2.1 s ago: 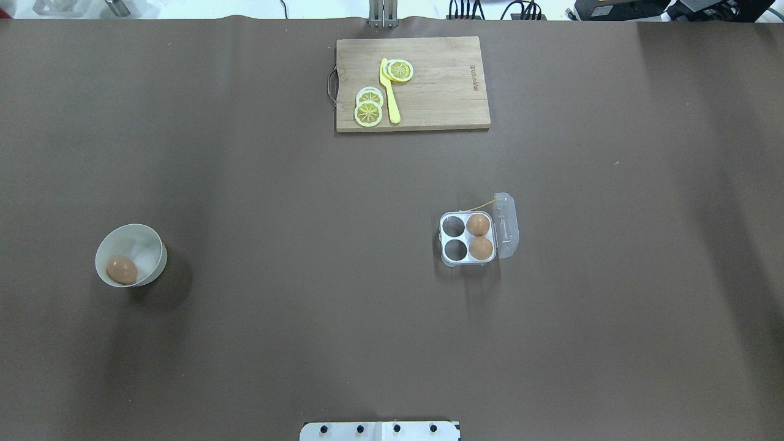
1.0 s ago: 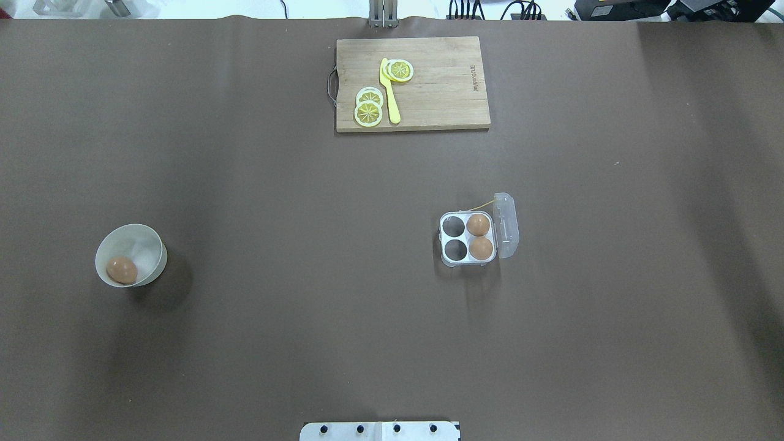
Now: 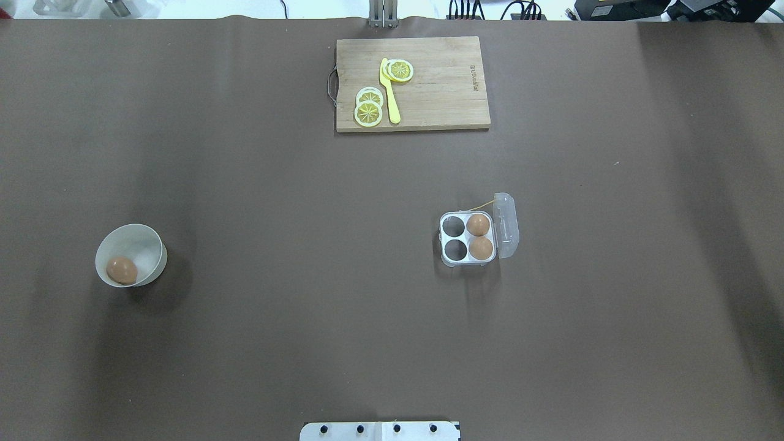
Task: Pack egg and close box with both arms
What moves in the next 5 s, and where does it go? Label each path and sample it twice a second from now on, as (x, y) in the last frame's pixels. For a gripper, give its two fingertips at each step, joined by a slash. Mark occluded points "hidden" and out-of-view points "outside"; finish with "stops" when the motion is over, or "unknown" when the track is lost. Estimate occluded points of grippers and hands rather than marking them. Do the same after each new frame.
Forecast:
robot's left gripper: outside outside (6, 200)/(53, 182) (59, 232)/(105, 211) (90, 247)/(129, 224) (109, 257)/(143, 234) (112, 264)/(145, 242) (110, 267)/(144, 245) (112, 269)/(145, 247) (115, 272)/(149, 251) (121, 276)/(156, 257)
robot's right gripper: outside outside (748, 168)/outside stops

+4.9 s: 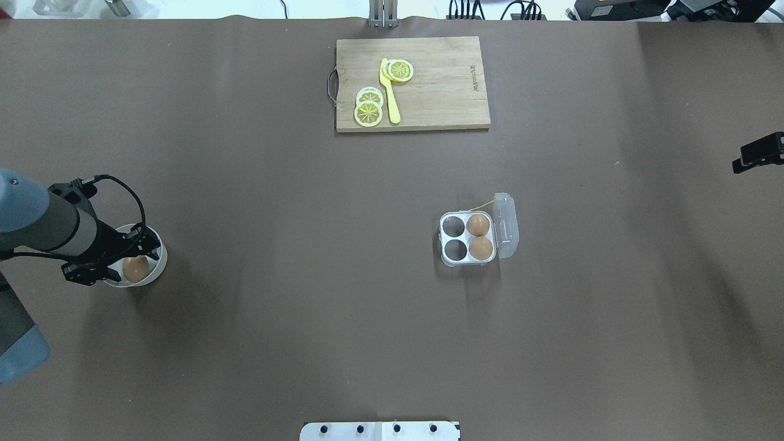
brown egg: (136, 268) (138, 268) (138, 263) (141, 216) (198, 167) (310, 174) (389, 197) (436, 214) (455, 223) (457, 231) (463, 238)
robot's left gripper: (120, 276)/(155, 257) (130, 272)/(153, 261) (128, 267)/(151, 255) (127, 211)/(150, 199) (192, 158)/(215, 152) (308, 167)/(331, 166) (388, 203)/(410, 208) (431, 217)/(452, 223) (447, 219)/(467, 229) (449, 228)/(468, 239) (454, 234)/(474, 245)

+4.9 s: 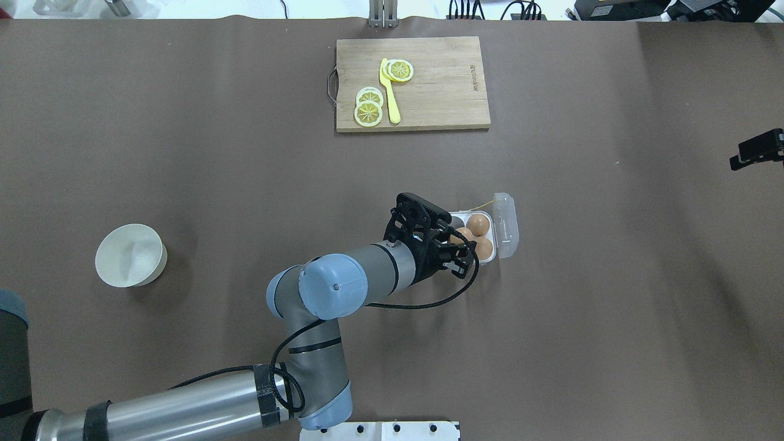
robot's left gripper: (453, 234)/(473, 245) (457, 232)/(477, 244) (458, 231)/(482, 244) (456, 228)/(487, 245) (467, 227)/(488, 234) (463, 209)/(463, 209) (380, 177)/(380, 177) (227, 111)/(227, 111) (141, 100)/(141, 100) (129, 100)/(129, 100) (113, 100)/(116, 98)
robot's right gripper: (740, 166)/outside (740, 166)/outside (740, 166)/outside (740, 165)/outside (739, 165)/outside (722, 163)/(769, 164) (669, 178)/(712, 180) (594, 217)/(628, 222) (497, 243)/(498, 243) (428, 230)/(428, 230) (474, 186)/(475, 186)

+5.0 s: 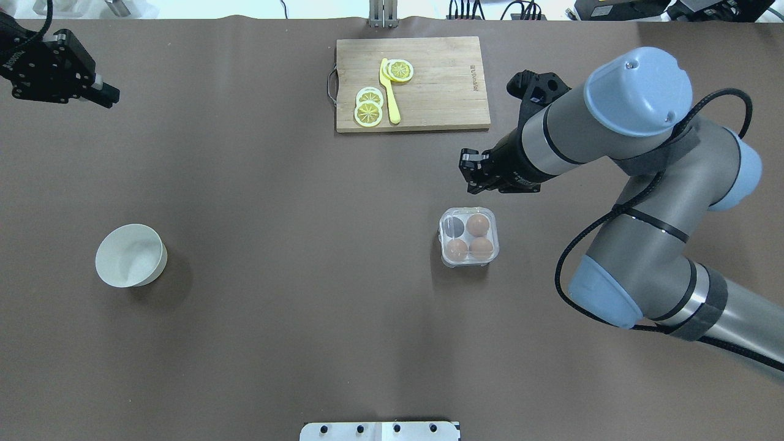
robot's left gripper: (112, 100)/(115, 98) (9, 77)/(35, 57) outside outside outside outside outside outside stops
robot's right gripper: (475, 186)/(476, 186) (545, 138)/(572, 142) (637, 111)/(690, 111) (769, 119)/outside outside outside outside outside outside stops

